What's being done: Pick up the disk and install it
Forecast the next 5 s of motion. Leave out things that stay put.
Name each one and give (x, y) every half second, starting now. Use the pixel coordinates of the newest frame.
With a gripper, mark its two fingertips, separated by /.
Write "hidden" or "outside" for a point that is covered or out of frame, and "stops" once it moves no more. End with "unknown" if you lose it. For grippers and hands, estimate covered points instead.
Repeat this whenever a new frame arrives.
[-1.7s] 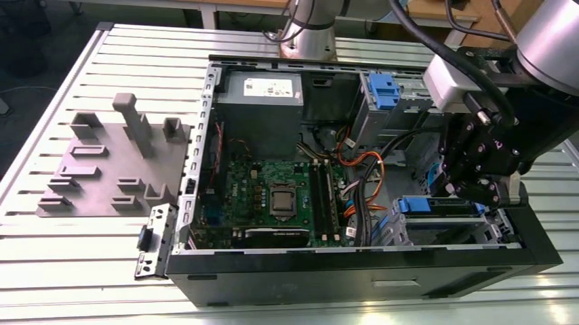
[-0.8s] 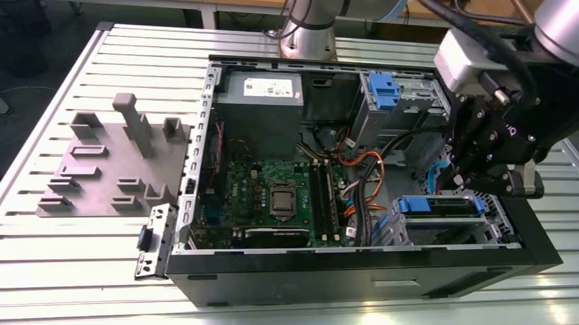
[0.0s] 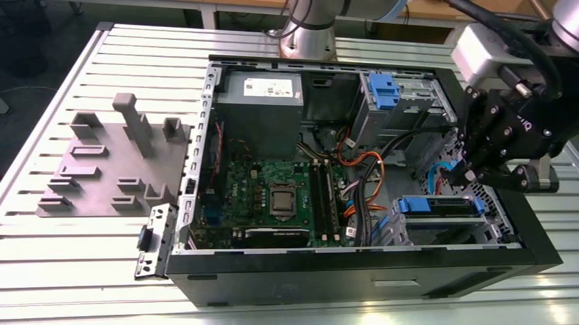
gripper: (457, 181)/(457, 181) (468, 178)/(468, 179) (478, 176)/(478, 176) (484, 175)/(484, 175) (484, 175)/(484, 175) (484, 175)/(484, 175) (486, 178)/(486, 179) (486, 178)/(486, 179) (486, 177)/(488, 182) (480, 169)/(488, 184) (475, 164)/(484, 181)

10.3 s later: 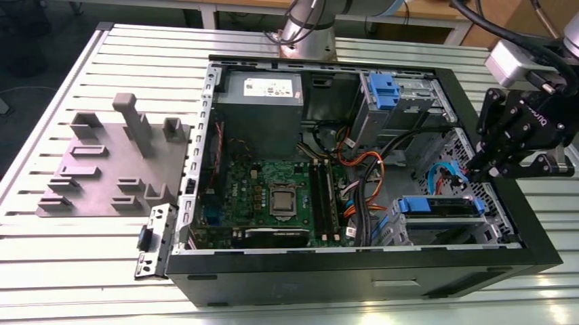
gripper: (475, 169)/(481, 181) (477, 173)/(479, 177) (477, 173)/(479, 177) (476, 173)/(478, 177) (472, 174)/(474, 177) (471, 174)/(473, 177) (471, 174)/(473, 178) (472, 176)/(474, 180) stops

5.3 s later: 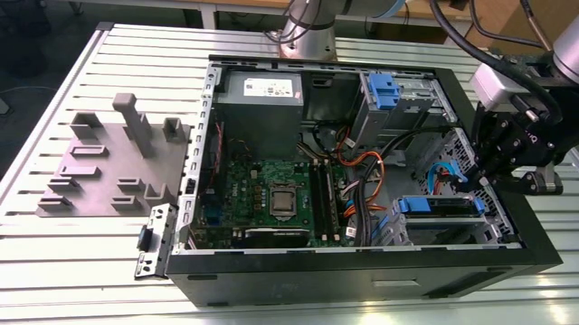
gripper: (470, 183)/(472, 187) (470, 187)/(472, 191) (469, 188)/(471, 192) (471, 189)/(473, 193) (471, 189)/(473, 194) (471, 189)/(473, 194) (473, 189)/(475, 193) (471, 189)/(473, 193) (468, 191)/(470, 195) stops

